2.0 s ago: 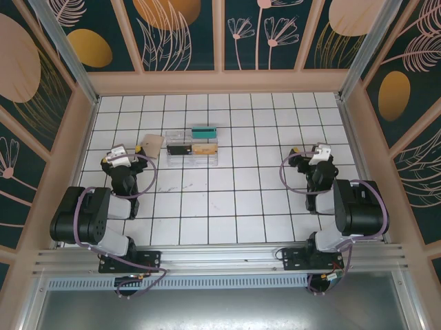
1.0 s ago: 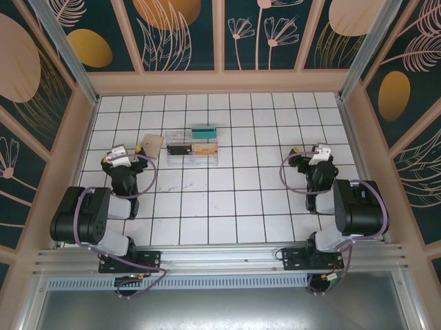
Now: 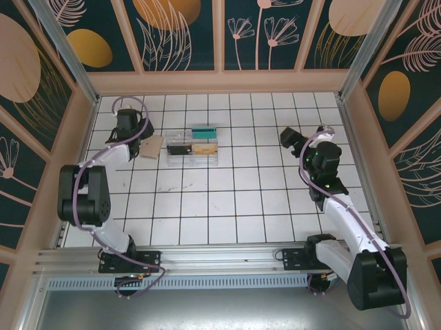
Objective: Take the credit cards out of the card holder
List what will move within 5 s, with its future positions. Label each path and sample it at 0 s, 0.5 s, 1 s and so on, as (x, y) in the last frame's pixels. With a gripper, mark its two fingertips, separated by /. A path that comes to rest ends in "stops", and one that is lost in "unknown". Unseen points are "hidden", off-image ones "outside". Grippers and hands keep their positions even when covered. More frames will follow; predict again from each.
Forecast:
beige card holder: (152, 146) (152, 146) (151, 149) (147, 163) (165, 191) hidden hidden (181, 202) (197, 202) (229, 203) (235, 204)
robot's left gripper: (129, 131)/(145, 124) (139, 146)/(150, 142) (141, 144)/(147, 142) (139, 155)/(143, 153) (154, 188)/(158, 186) (193, 195)/(198, 192) (172, 190)/(190, 177) (159, 205)/(179, 194) (195, 200)/(213, 192) (210, 192)/(229, 184) (196, 186)/(218, 181)
robot's right gripper: (288, 128)/(305, 137) (277, 131)/(296, 140) (274, 133)/(293, 142) (274, 134)/(293, 143) (272, 135)/(291, 143) (268, 136)/(288, 144) (240, 155)/(260, 155) (231, 166)/(252, 164) (237, 166)/(260, 164) (244, 175)/(253, 174) (246, 212)/(248, 212)

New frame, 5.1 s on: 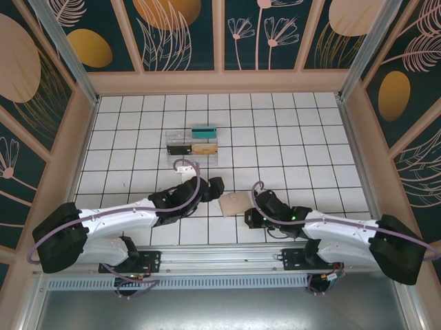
beige card holder: (235, 204) (235, 203) (232, 203) (229, 202) (228, 202) (225, 201) (226, 201) (226, 201) (223, 202) (219, 204) (216, 204)
robot's left gripper: (196, 185)/(218, 180) (198, 181)/(220, 180) (205, 182)/(223, 184) (213, 187)/(223, 190) (217, 189)/(223, 191) (217, 193)/(223, 195) (220, 194)/(228, 197) (222, 194)/(226, 196) (220, 194)/(220, 194) (218, 195)/(219, 195) (212, 192)/(213, 192)
robot's right gripper: (246, 216)/(248, 216) (254, 203)/(256, 203) (243, 191)/(244, 191) (240, 184)/(242, 184) (245, 204)/(245, 204) (239, 196)/(239, 196) (239, 195)/(239, 195) (239, 195)/(239, 195) (239, 195)/(239, 195) (229, 188)/(230, 188) (220, 193)/(220, 193)

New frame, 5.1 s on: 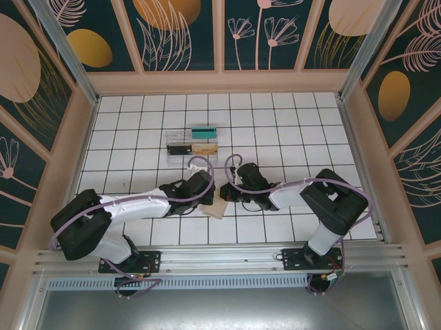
beige card holder: (216, 204) (213, 199) (201, 199) (195, 200) (190, 201) (186, 201) (185, 201) (186, 201) (186, 201) (197, 193) (206, 187)
robot's left gripper: (208, 190)/(209, 190) (205, 178)/(205, 178) (196, 180)/(197, 180) (179, 183)/(179, 183) (175, 187)/(176, 187) (176, 191)/(176, 191) (171, 196)/(171, 196) (172, 201)/(172, 201) (172, 201)/(172, 201) (173, 200)/(183, 196) (179, 187)/(200, 182)
robot's right gripper: (220, 193)/(221, 193) (221, 183)/(230, 183) (224, 196)/(233, 198) (211, 200)/(216, 201) (207, 200)/(210, 200) (203, 200)/(203, 200) (203, 196)/(203, 196) (204, 197)/(206, 198) (203, 198)/(206, 199) (209, 191)/(210, 191) (219, 182)/(219, 182)

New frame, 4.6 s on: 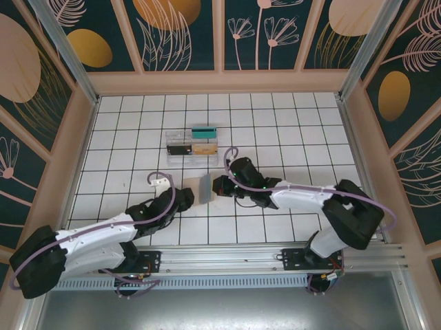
beige card holder: (200, 190) (207, 186) (213, 188) (217, 189) (221, 190) stops
robot's left gripper: (173, 196)/(188, 192) (180, 187)/(201, 182) (185, 187)/(203, 183) (199, 189)/(206, 188) (205, 189)/(213, 188) (208, 190)/(215, 189) (207, 191)/(213, 190) (211, 190)/(224, 189) (213, 191)/(229, 190) (214, 187)/(223, 186) (203, 188)/(206, 188)
robot's right gripper: (213, 186)/(213, 186) (216, 181)/(216, 181) (225, 182)/(225, 183) (239, 188)/(239, 188) (242, 189)/(242, 189) (241, 189)/(241, 189) (241, 190)/(241, 190) (241, 190)/(241, 190) (240, 190)/(241, 190) (241, 180)/(248, 181) (229, 181)/(231, 182)

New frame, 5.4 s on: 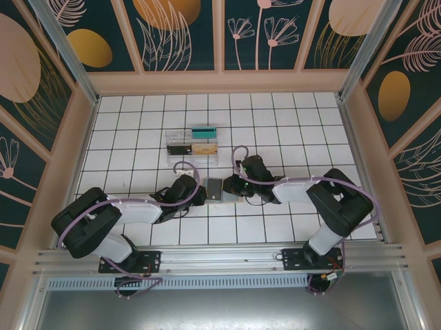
black credit card: (214, 190) (214, 189) (214, 189) (214, 189) (215, 188) (216, 188) (216, 188) (216, 188) (219, 188) (222, 188) (227, 187)

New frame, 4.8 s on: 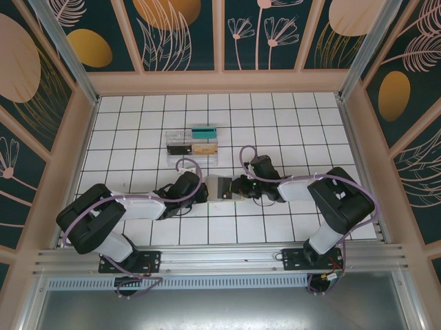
black credit card: (225, 188) (230, 186) (236, 185) (241, 184) (238, 179) (235, 174) (232, 171) (223, 166) (197, 161) (183, 153) (180, 150)
robot's left gripper: (205, 190)/(206, 190) (205, 190)/(206, 190) (205, 190)/(206, 190) (203, 190)/(206, 189) (207, 170)/(216, 169) (222, 172)/(226, 171) (226, 172)/(226, 172) (218, 167)/(218, 167) (195, 148)/(195, 148) (187, 151)/(187, 151) (179, 153)/(179, 154)
robot's right gripper: (231, 188)/(233, 189) (225, 186)/(229, 188) (230, 185)/(231, 186) (245, 183)/(245, 183) (241, 172)/(241, 172) (237, 170)/(237, 170) (236, 170)/(237, 170) (237, 168)/(247, 167) (247, 162)/(261, 162) (255, 164)/(268, 162) (256, 163)/(270, 162)

